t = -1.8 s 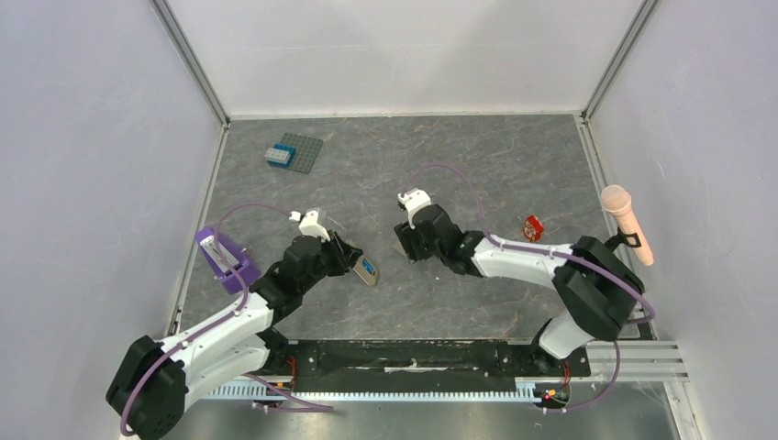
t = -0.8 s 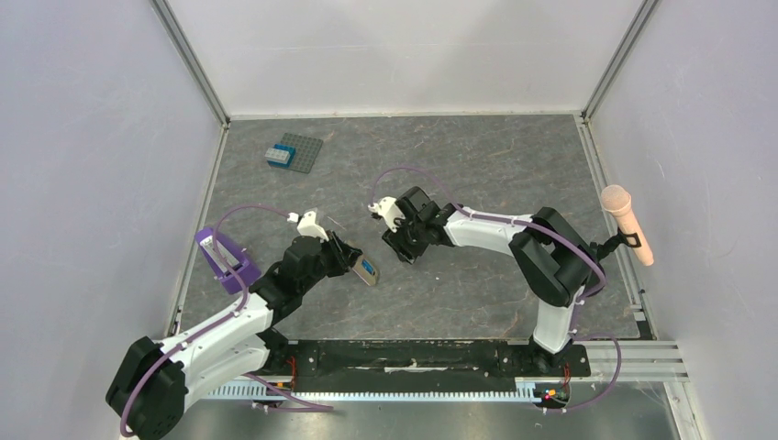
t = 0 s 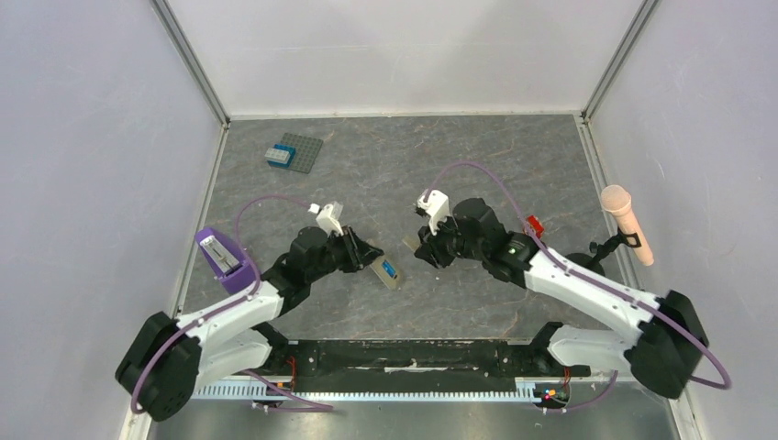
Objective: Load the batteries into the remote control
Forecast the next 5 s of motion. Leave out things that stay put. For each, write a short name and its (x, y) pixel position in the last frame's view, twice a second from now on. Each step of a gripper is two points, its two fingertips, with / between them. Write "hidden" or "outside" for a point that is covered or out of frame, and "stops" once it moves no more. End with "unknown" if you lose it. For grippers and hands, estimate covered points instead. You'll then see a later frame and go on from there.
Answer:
beige remote control: (383, 266) (396, 254) (396, 254) (398, 254) (399, 253) (399, 253) (400, 253) (401, 254) (404, 255) (410, 253) (406, 245)
beige battery cover: (412, 244) (407, 260) (407, 260) (407, 260) (408, 259) (408, 259) (408, 259) (408, 260) hidden hidden (413, 248)
robot's left gripper: (377, 251)/(381, 251) (393, 241)/(396, 241) (394, 241)/(398, 241) (395, 240)/(399, 240) (396, 239)/(399, 239) (396, 240)/(400, 240) (398, 240)/(401, 240) (399, 239)/(401, 239) (399, 241)/(402, 240) (402, 239)/(404, 238) (398, 231)/(400, 228)
robot's right gripper: (416, 253)/(420, 247) (411, 268)/(415, 261) (411, 268)/(416, 261) (411, 267)/(416, 261) (411, 266)/(415, 260) (411, 266)/(416, 260) (411, 266)/(415, 259) (410, 265)/(415, 259) (408, 268)/(416, 257) (397, 259)/(418, 238) (415, 234)/(443, 225)

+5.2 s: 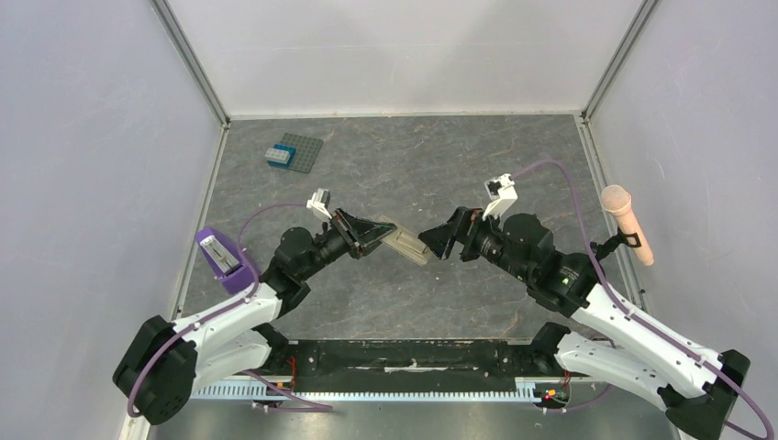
beige remote control: (404, 241) (398, 235) (396, 233) (397, 233) (400, 240) (404, 257) (406, 276) (421, 267) (452, 242) hidden (468, 239)
beige battery cover: (413, 248) (408, 241) (407, 239) (408, 239) (410, 247) (412, 266) (411, 287) (408, 290) hidden hidden hidden
robot's left gripper: (394, 228)/(394, 225) (388, 223)/(387, 220) (387, 222)/(386, 218) (388, 221)/(387, 218) (388, 221)/(387, 218) (400, 243)/(401, 242) (404, 263)/(405, 265) (396, 248)/(405, 252) (337, 235)/(359, 230) (332, 245)/(354, 240) (322, 245)/(345, 241)
robot's right gripper: (420, 234)/(446, 231) (420, 231)/(439, 234) (417, 233)/(432, 235) (416, 233)/(426, 234) (414, 233)/(421, 235) (403, 253)/(422, 237) (403, 289)/(407, 279) (404, 280)/(408, 276) (471, 239)/(478, 238) (461, 245)/(482, 240) (463, 215)/(502, 213)

